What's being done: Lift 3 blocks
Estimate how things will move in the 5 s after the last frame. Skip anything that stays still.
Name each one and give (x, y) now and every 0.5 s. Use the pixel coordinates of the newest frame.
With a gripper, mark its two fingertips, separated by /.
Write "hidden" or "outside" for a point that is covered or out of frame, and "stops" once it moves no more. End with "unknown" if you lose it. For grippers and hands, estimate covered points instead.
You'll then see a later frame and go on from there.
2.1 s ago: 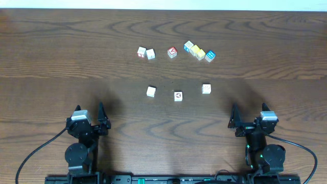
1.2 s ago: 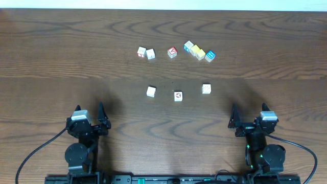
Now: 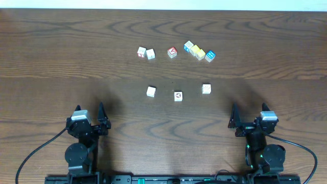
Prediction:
robot's left gripper: (81, 107)/(101, 104) (81, 107)/(101, 104) (81, 107)/(101, 104) (81, 107)/(101, 104) (87, 103)/(107, 103) stops
robot's right gripper: (234, 104)/(261, 104) (234, 104)/(261, 104) (234, 104)/(261, 104) (234, 104)/(261, 104) (234, 104)/(261, 104) (234, 104)/(261, 104) (234, 104)/(262, 104) (233, 104)/(260, 103) (234, 102)/(260, 100) (257, 108)/(291, 101) (246, 82)/(281, 74)

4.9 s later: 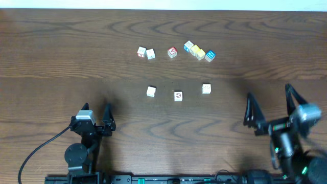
white block with faint drawing: (206, 89) (206, 89) hidden (206, 89) (206, 89) (206, 89) (207, 89) (211, 90) (215, 90) (220, 90) (224, 89)
robot's right gripper: (249, 90)/(284, 83) (217, 58)/(238, 49) (195, 88)/(214, 91) (199, 82)/(223, 85) (195, 84)/(217, 85) (199, 88)/(211, 88) (202, 89)/(210, 88) (208, 89)/(213, 89) (218, 91)/(224, 91) (221, 89)/(227, 89) (219, 91)/(230, 91)

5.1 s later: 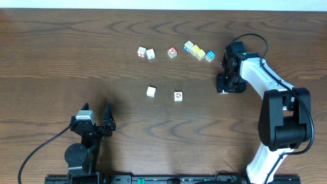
white block with soccer ball drawing: (178, 97) (178, 97) (178, 97) (178, 97) (178, 97) (179, 97) (186, 95) (205, 92) (211, 90) stops
robot's right gripper: (219, 90)/(231, 91) (207, 73)/(224, 74) (172, 80)/(190, 79) (167, 89)/(185, 87) (172, 90)/(185, 89) (173, 97)/(184, 96) (178, 99)/(183, 99) (203, 92)/(208, 93) (208, 91)/(213, 91) (208, 90)/(217, 90) (209, 88)/(218, 88)

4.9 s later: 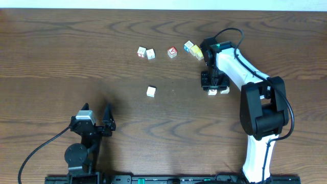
robot's right gripper: (209, 90)/(218, 90) (206, 81)/(217, 81) (163, 74)/(182, 75) (135, 77)/(157, 75) (134, 78)/(158, 76) (138, 76)/(162, 75) (140, 79)/(164, 78) (142, 78)/(164, 79) (140, 90)/(159, 91) (142, 91)/(159, 92) (143, 89)/(158, 90)

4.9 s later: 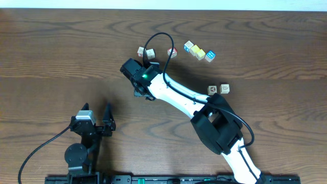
robot's right gripper: (143, 89)/(158, 91) (145, 89)/(159, 91) (147, 91)/(160, 93) (157, 90)/(163, 91) (174, 86)/(180, 88) (191, 95)/(198, 95) (191, 92)/(199, 93) (194, 87)/(203, 88) (194, 88)/(206, 88) (192, 96)/(203, 96) (192, 94)/(200, 94)

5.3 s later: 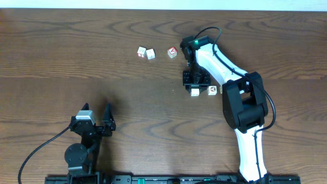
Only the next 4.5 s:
plain white block: (195, 92) (189, 89) (183, 89) (178, 89) stops
robot's right gripper: (190, 92)/(198, 92) (184, 88)/(191, 89) (173, 88)/(180, 89) (175, 88)/(186, 89) (187, 82)/(210, 83) (198, 89)/(220, 87) (198, 89)/(219, 87) (208, 85)/(229, 86) (210, 81)/(232, 83) (210, 86)/(232, 88)

